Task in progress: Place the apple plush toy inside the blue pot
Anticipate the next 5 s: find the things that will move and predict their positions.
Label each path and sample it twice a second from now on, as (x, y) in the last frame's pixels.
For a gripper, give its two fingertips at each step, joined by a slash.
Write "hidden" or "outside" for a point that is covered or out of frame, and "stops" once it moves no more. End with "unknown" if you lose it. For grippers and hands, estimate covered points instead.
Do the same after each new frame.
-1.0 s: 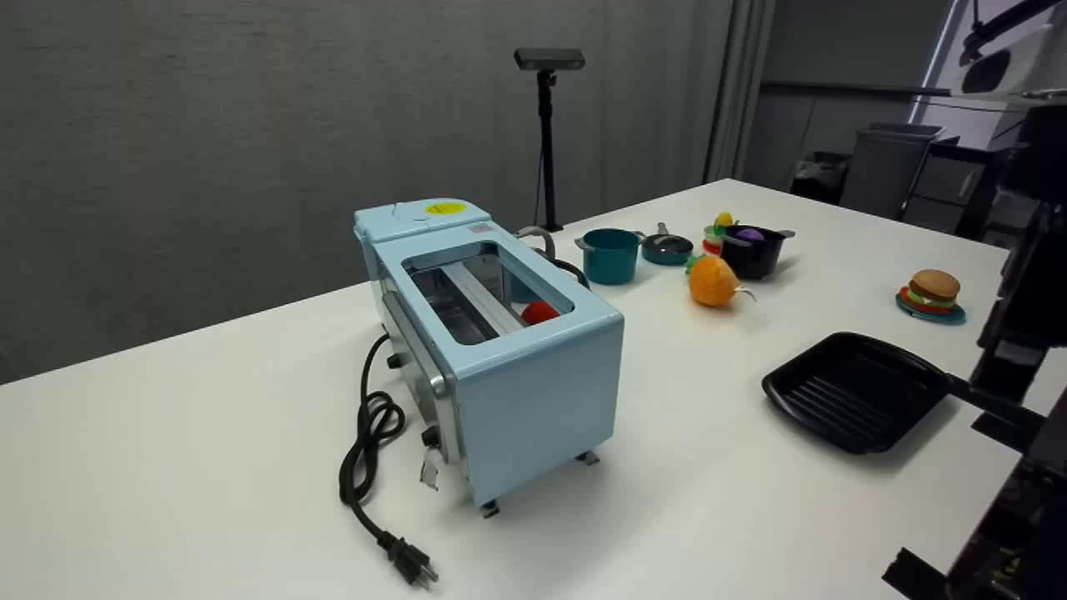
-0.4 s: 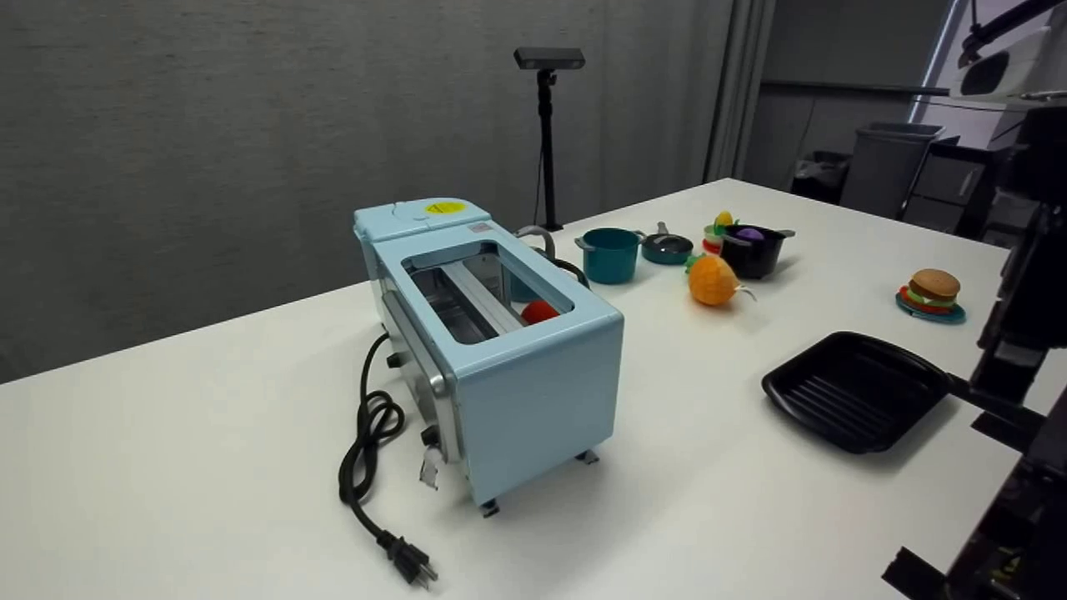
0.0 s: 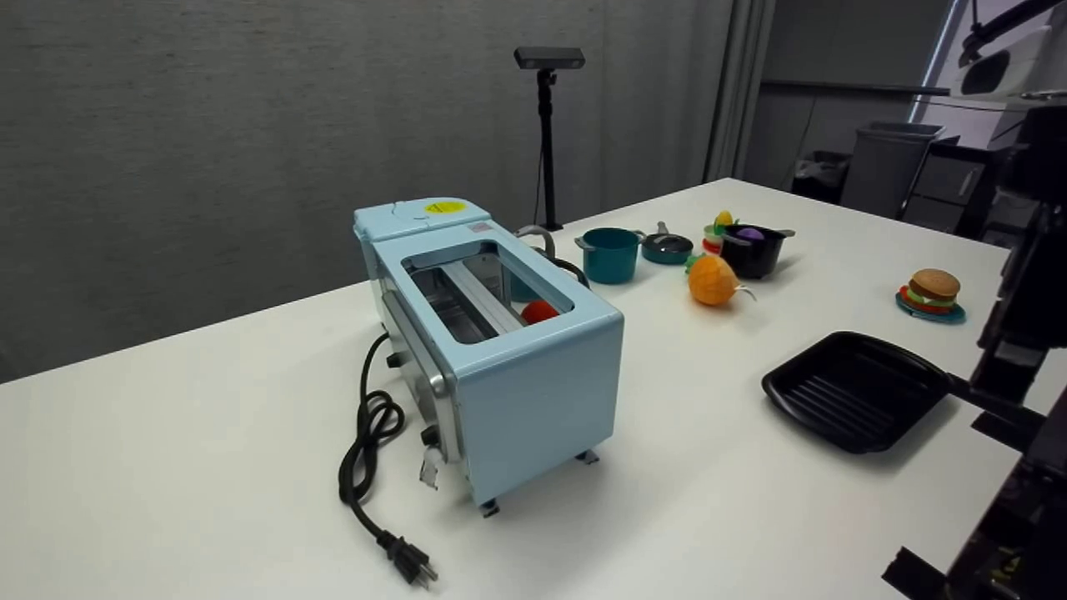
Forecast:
black robot gripper: (987, 400)/(1004, 368) (987, 400)/(1004, 368) (939, 366)/(963, 341) (880, 323)/(911, 306) (817, 287)/(856, 277) (728, 288)/(772, 278) (714, 285)/(761, 276) (710, 288)/(756, 279) (670, 287)/(714, 277) (620, 287)/(661, 280) (581, 296)/(621, 291)

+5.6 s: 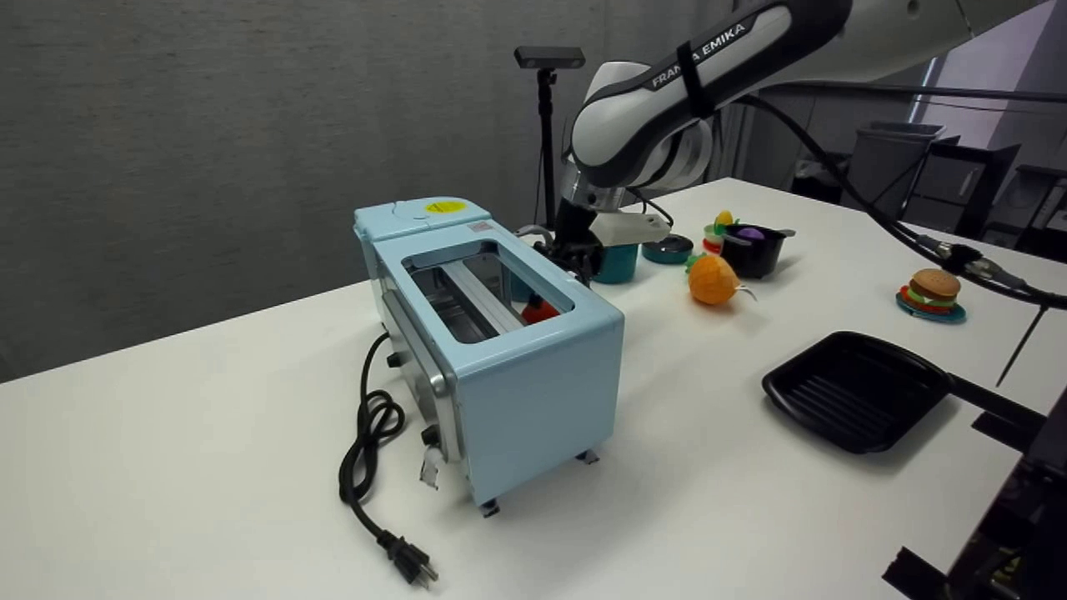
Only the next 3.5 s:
red apple plush toy: (544, 322) (548, 312) (552, 302) (565, 267) (582, 235) (595, 234) (608, 234) (615, 233)
black robot gripper: (533, 307)/(572, 303) (539, 296)/(566, 293) (545, 284)/(561, 283) (559, 251)/(570, 249) (576, 219)/(589, 217) (586, 214)/(607, 210) (596, 208)/(624, 202) (602, 205)/(634, 198)

